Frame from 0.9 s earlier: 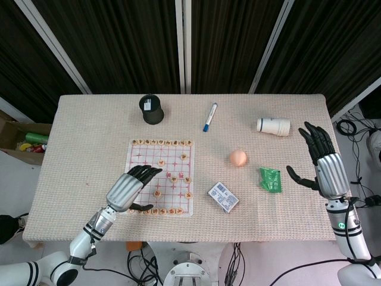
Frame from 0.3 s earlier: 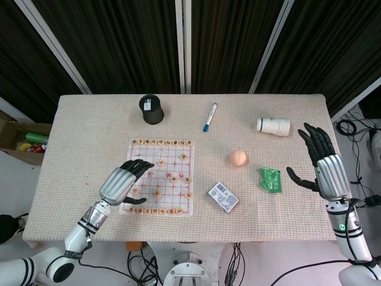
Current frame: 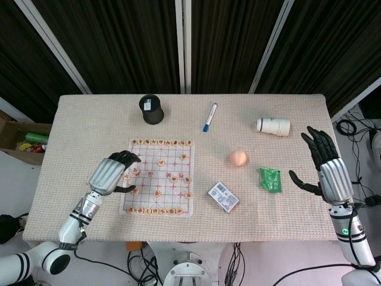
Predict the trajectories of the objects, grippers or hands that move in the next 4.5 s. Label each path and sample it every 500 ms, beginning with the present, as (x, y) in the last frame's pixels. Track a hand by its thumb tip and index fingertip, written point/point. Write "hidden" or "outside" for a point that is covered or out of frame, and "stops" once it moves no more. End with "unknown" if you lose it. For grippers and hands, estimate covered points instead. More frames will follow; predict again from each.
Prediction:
round wooden xiangqi piece: (136, 171) (136, 171) (136, 171) (136, 171) (135, 171) (135, 169) (135, 165) (136, 163) (138, 162) (139, 162)
left robot hand: (135, 187)/(141, 161) (137, 180)/(142, 163) (136, 178)/(140, 165) (136, 176)/(139, 165) (135, 175)/(138, 166) (135, 173)/(138, 165) (135, 170)/(138, 162) (136, 168)/(138, 160) (137, 167)/(141, 156) (136, 167)/(143, 152)
right robot hand: (290, 171)/(302, 133) (296, 170)/(308, 134) (299, 170)/(311, 134) (303, 169)/(315, 135) (304, 169)/(316, 135) (304, 169)/(315, 136) (305, 169)/(316, 136) stops

